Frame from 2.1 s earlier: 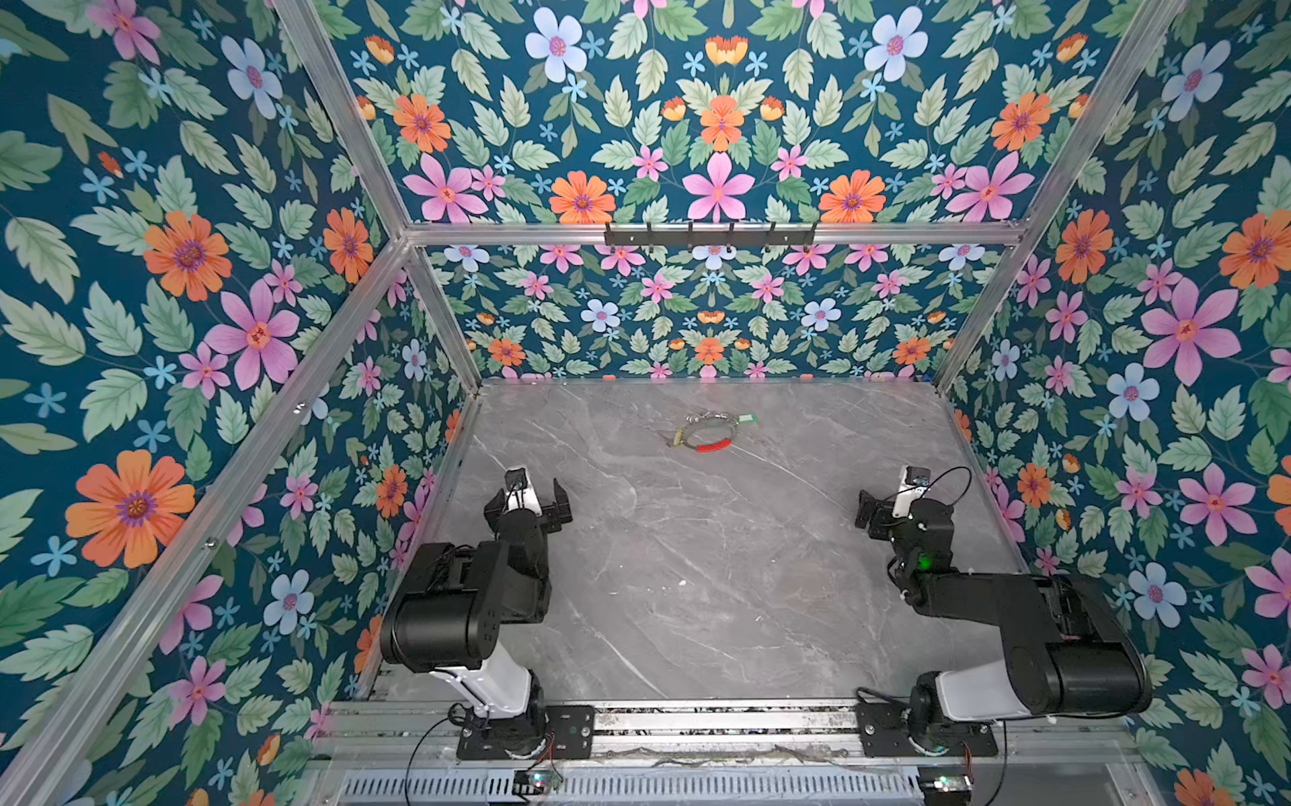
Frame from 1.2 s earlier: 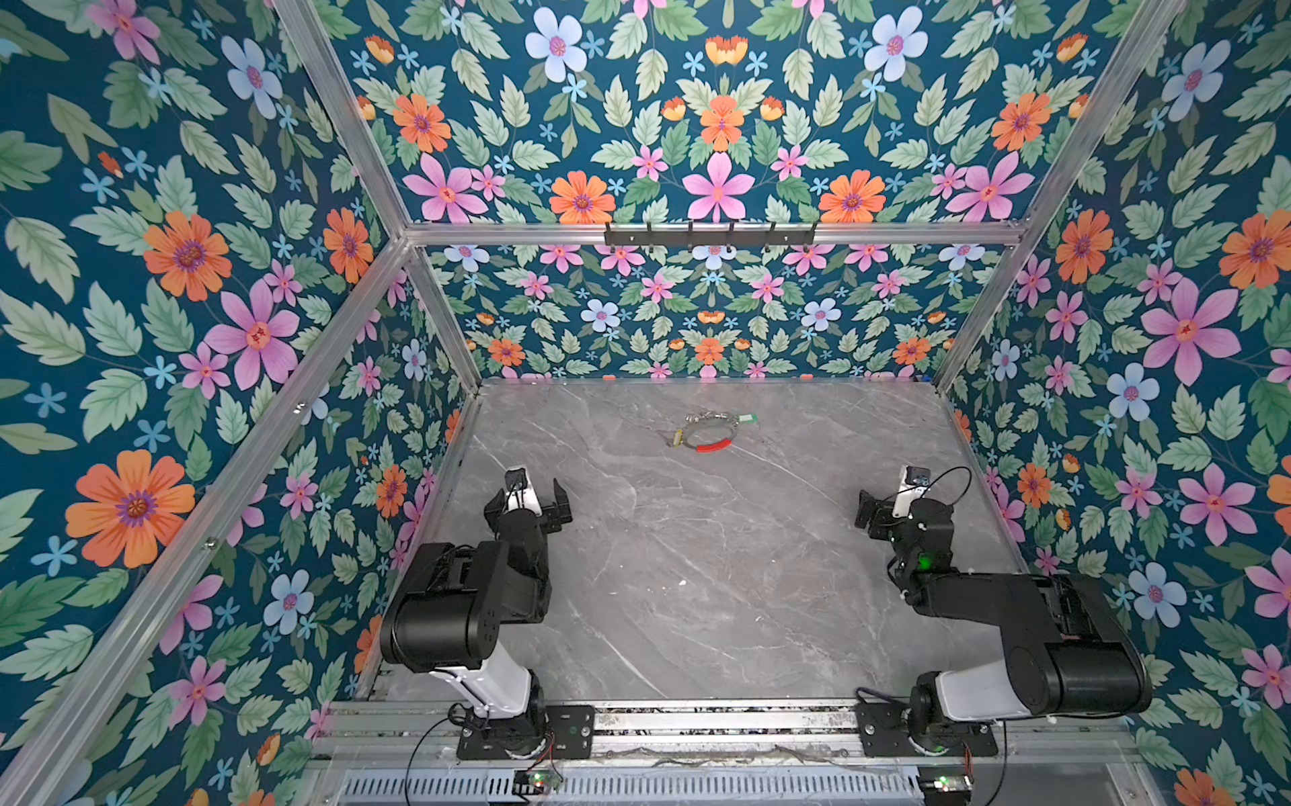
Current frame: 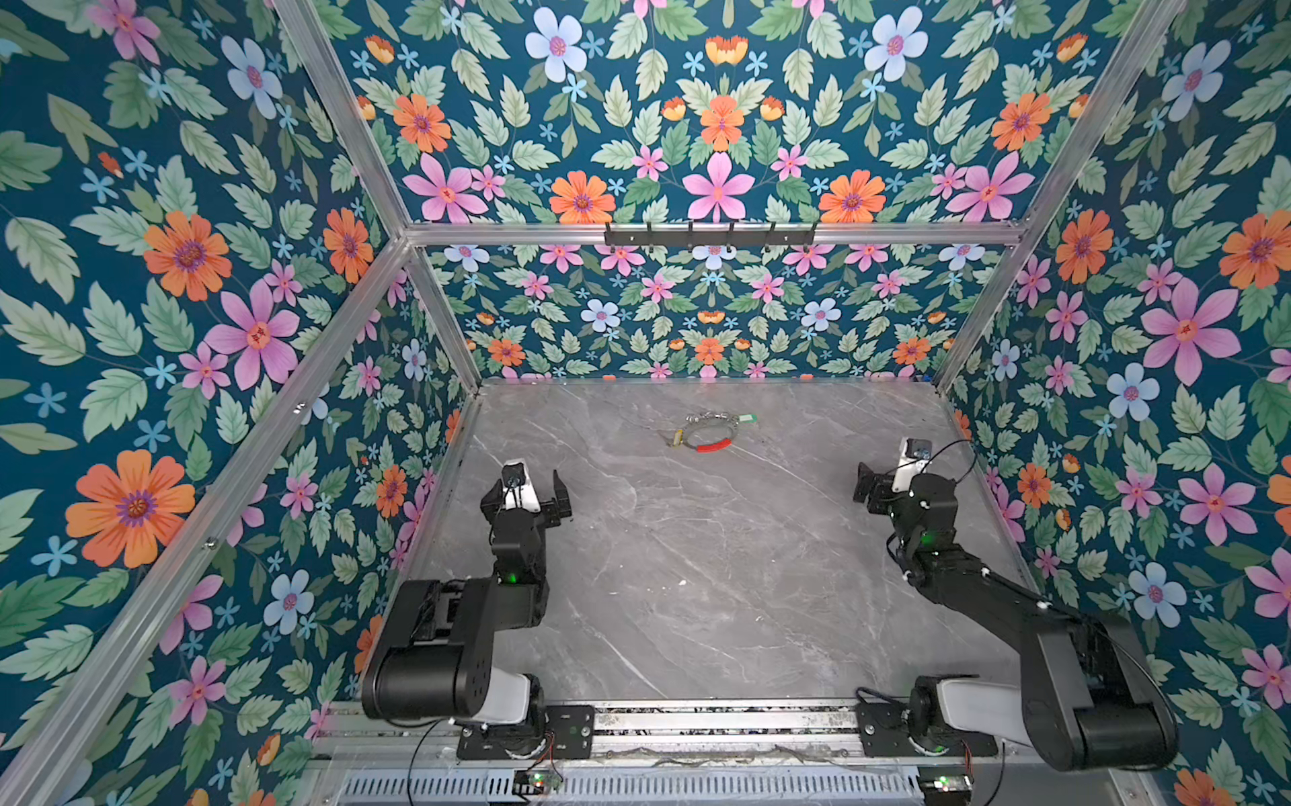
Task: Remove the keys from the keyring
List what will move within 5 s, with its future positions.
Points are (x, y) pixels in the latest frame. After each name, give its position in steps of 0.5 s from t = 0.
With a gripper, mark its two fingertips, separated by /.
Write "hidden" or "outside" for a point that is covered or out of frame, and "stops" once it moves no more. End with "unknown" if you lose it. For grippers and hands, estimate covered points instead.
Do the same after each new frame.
large metal keyring with red grip: (708, 431) (708, 431) (708, 431) (708, 431) (708, 431) (708, 431) (708, 431) (710, 455) (714, 478) (714, 461) (703, 454)
yellow-capped key: (672, 437) (672, 437) (672, 437) (672, 437) (672, 437) (672, 437) (672, 435) (680, 451) (684, 478) (687, 481) (677, 474)
robot's left gripper: (500, 481)/(551, 473) (477, 486)/(511, 453) (524, 464)/(546, 442) (584, 478)/(603, 464) (600, 481)/(616, 467) (607, 477)/(619, 465) (612, 474)/(622, 462) (635, 475)/(655, 468) (662, 491)/(683, 487) (664, 496)/(680, 488) (673, 476)/(679, 468)
robot's right gripper: (863, 467)/(913, 472) (877, 427)/(914, 451) (799, 441)/(824, 453) (744, 427)/(764, 434) (730, 416)/(746, 424) (732, 420)/(739, 423) (740, 426)/(740, 426) (739, 443)/(739, 443) (745, 463)/(746, 463) (750, 459)/(750, 460) (742, 441)/(742, 442)

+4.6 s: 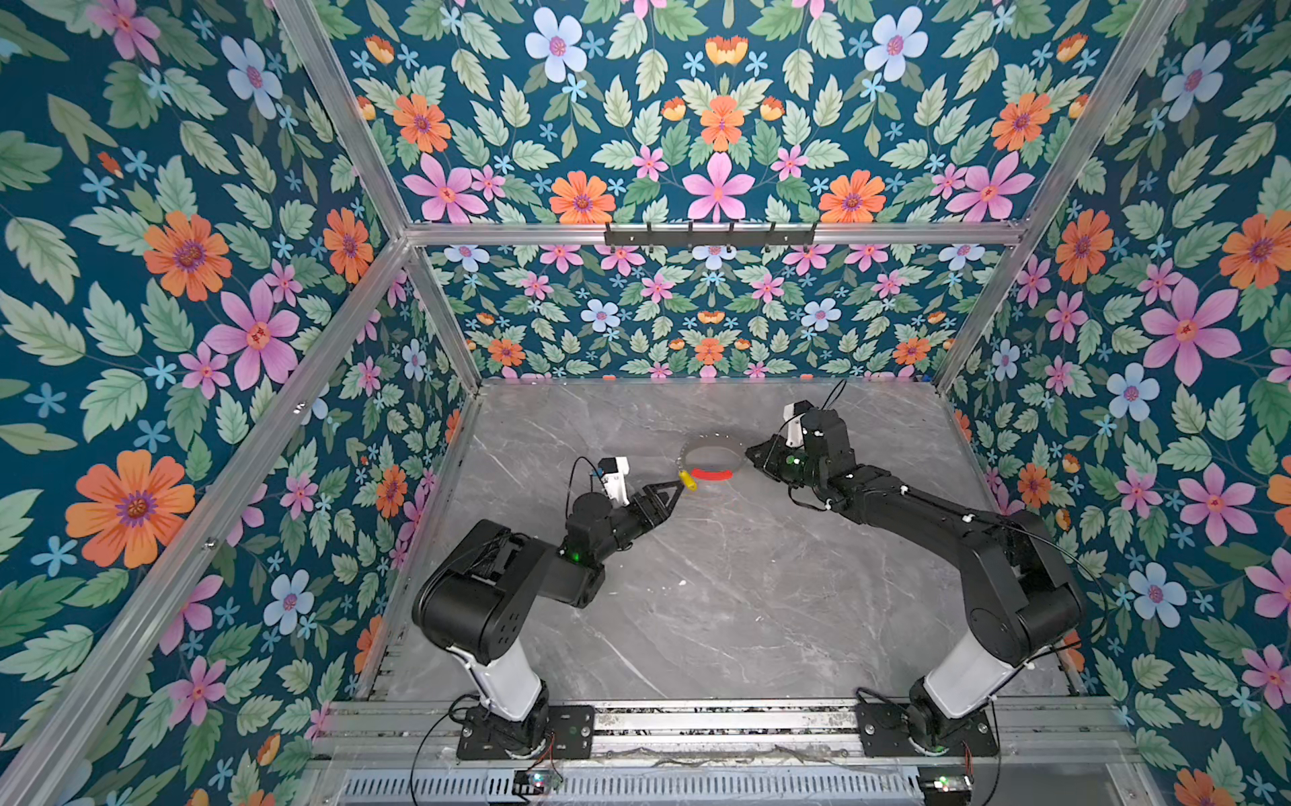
large metal keyring with red grip: (714, 457) (700, 453) (686, 449) (685, 447) (683, 447) (679, 446) (675, 444) (679, 443) stops
yellow-capped key: (688, 482) (674, 473) (660, 463) (657, 459) (652, 461) (647, 461) (642, 460) (647, 459) stops
robot's left gripper: (667, 494)/(681, 485) (673, 473)/(678, 466) (674, 462)/(675, 459) (672, 458)/(673, 457) (669, 458)/(669, 458) (663, 457)/(663, 456) (660, 458)/(661, 457) (668, 455)/(669, 455) stops
robot's right gripper: (749, 452)/(749, 452) (739, 442)/(740, 442) (725, 445)/(725, 446) (724, 448)/(725, 448) (725, 456)/(734, 459) (743, 468)/(758, 463) (717, 487)/(728, 475) (718, 479)/(731, 468) (722, 474)/(730, 467) stops

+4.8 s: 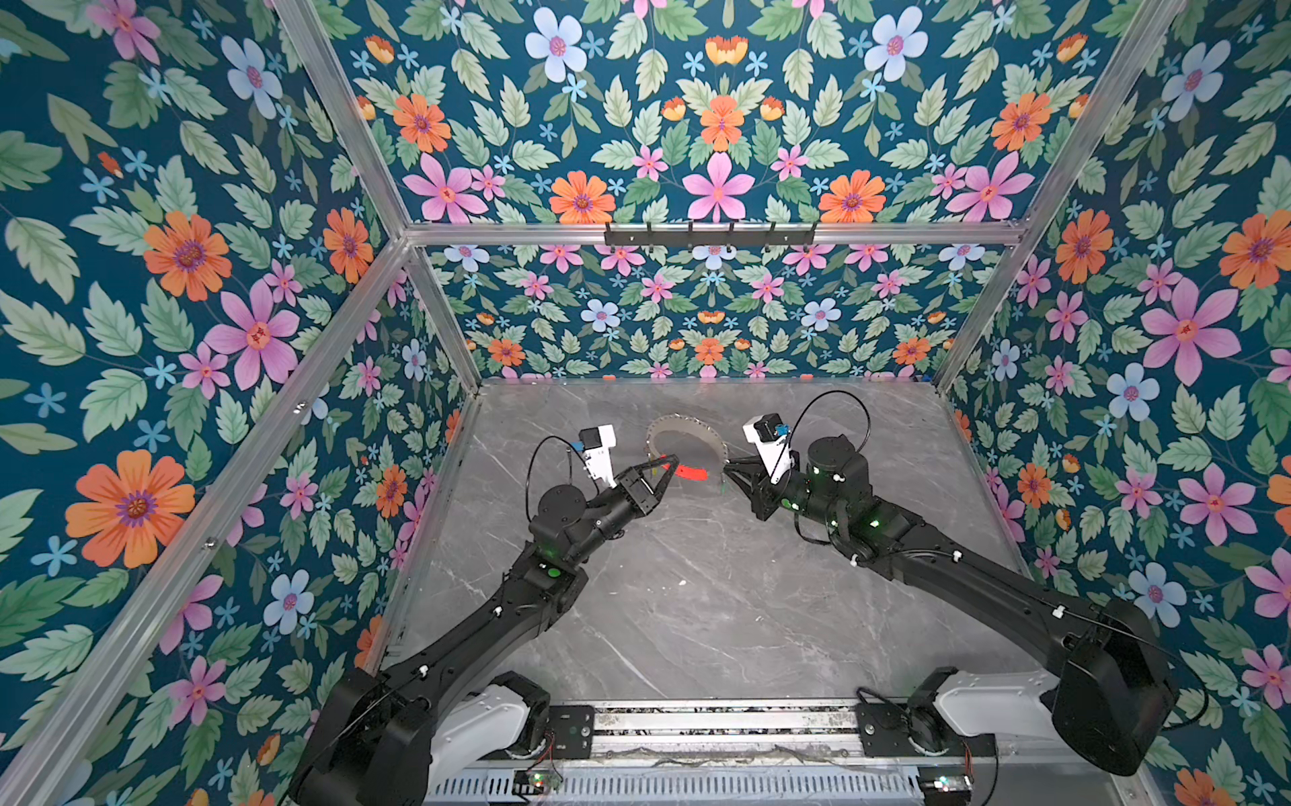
large metal keyring with red grip: (688, 447) (689, 447) (690, 447) (692, 455) (751, 469) (764, 490) (756, 492) (736, 505) (763, 545) (777, 582) (777, 582)
yellow-capped key: (656, 459) (655, 459) (654, 459) (664, 469) (758, 481) (789, 516) (768, 517) (716, 533) (767, 533) stops
green-capped key: (726, 474) (727, 474) (728, 474) (730, 474) (761, 479) (764, 484) (755, 482) (753, 497) (766, 552) (781, 600) (781, 600)
robot's left gripper: (675, 459)/(676, 459) (675, 459)/(676, 459) (676, 460)/(676, 459) (676, 463)/(681, 460) (671, 469)/(681, 465) (691, 453)/(702, 458) (717, 459)/(723, 475) (738, 464)/(740, 485) (745, 466)/(746, 486) (713, 460)/(724, 498) (687, 456)/(696, 471)
robot's right gripper: (726, 468)/(730, 464) (728, 465)/(729, 465) (732, 469)/(733, 468) (737, 460)/(737, 459) (757, 451)/(757, 450) (761, 459)/(761, 459) (758, 459)/(758, 459) (758, 448)/(758, 447) (755, 446)/(755, 445) (750, 472)/(764, 465) (757, 523)/(781, 521)

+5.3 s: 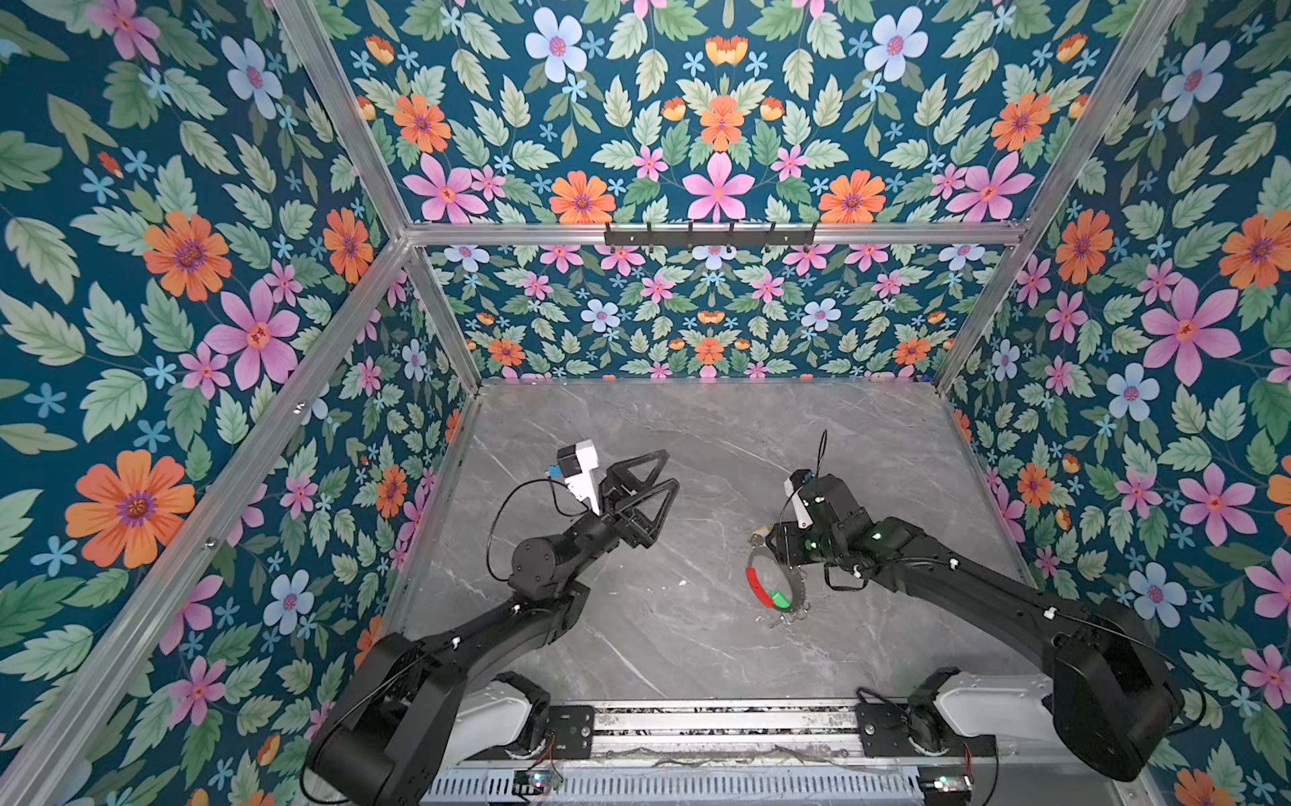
large metal keyring with red grip: (777, 582) (777, 582) (776, 582) (776, 581) (775, 580) (774, 575) (772, 568) (757, 564) (730, 533) stops
yellow-capped key: (761, 534) (761, 534) (761, 534) (761, 534) (761, 534) (761, 534) (761, 534) (762, 576) (728, 563) (719, 566) (716, 573)
green-capped key: (781, 600) (781, 600) (781, 600) (781, 600) (781, 600) (782, 601) (783, 598) (769, 562) (733, 527) (728, 520) (727, 518)
robot's left gripper: (664, 453)/(675, 480) (676, 461)/(682, 484) (685, 466)/(692, 485) (689, 466)/(696, 483) (690, 467)/(696, 484) (691, 468)/(696, 485) (690, 467)/(695, 486) (687, 460)/(696, 480) (701, 466)/(709, 481) (716, 482)/(717, 496) (720, 490)/(719, 497)
robot's right gripper: (768, 542)/(794, 539) (790, 596)/(810, 596) (797, 624)/(810, 625) (799, 614)/(807, 614) (798, 613)/(804, 614) (800, 612)/(800, 612) (794, 587)/(794, 587) (769, 540)/(769, 540) (742, 498)/(742, 498) stops

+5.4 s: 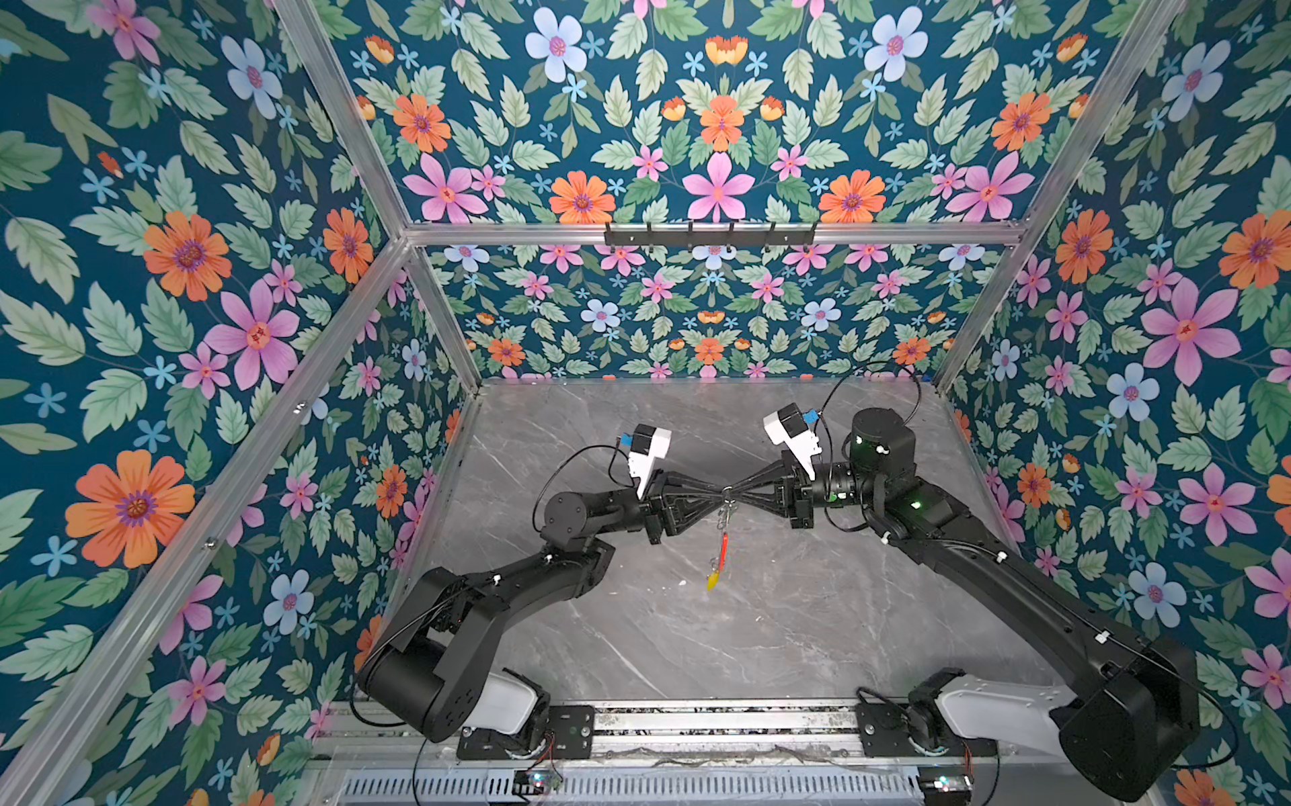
robot's left gripper: (723, 490)/(722, 497) (724, 494)/(724, 494) (727, 490)/(727, 490) (733, 498)/(733, 498) (732, 505)/(732, 505) (729, 511)/(729, 511) (724, 520)/(724, 520) (725, 522)/(725, 522) (720, 507)/(720, 507) (706, 500)/(706, 500) (705, 499)/(705, 499)
robot's right gripper: (731, 492)/(731, 491) (728, 491)/(728, 491) (749, 490)/(754, 472) (761, 484)/(764, 474) (746, 506)/(743, 495) (739, 530)/(740, 512) (745, 527)/(747, 512) (740, 523)/(737, 508) (760, 506)/(764, 492) stops

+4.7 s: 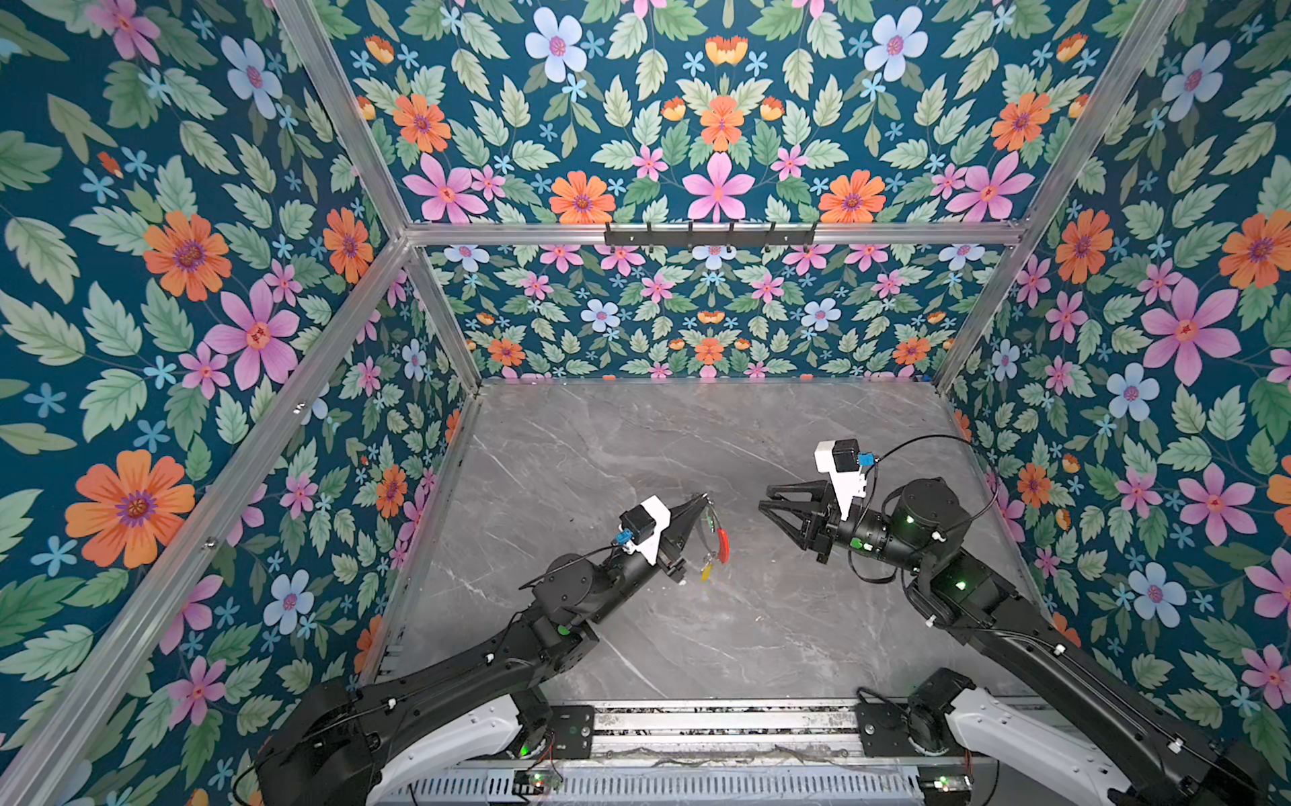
yellow-capped key: (706, 570) (702, 572) (712, 566) (713, 566) (706, 571) (704, 577) (723, 590) (716, 567) (703, 574) (719, 595) (714, 578)
robot's left gripper: (706, 499)/(706, 499) (706, 500)/(706, 500) (706, 502)/(706, 502) (706, 502)/(706, 502) (708, 502)/(708, 502) (707, 499)/(707, 499) (712, 506)/(712, 506) (709, 506)/(709, 506) (709, 506)/(709, 506) (694, 495)/(704, 513) (722, 506)/(726, 515)
robot's right gripper: (760, 504)/(767, 492) (751, 503)/(757, 491) (744, 497)/(750, 485) (737, 495)/(743, 482) (730, 504)/(733, 489) (733, 514)/(732, 497) (724, 495)/(724, 484) (719, 499)/(717, 489) (714, 503)/(714, 500) (723, 504)/(723, 503) (730, 515)/(730, 514)

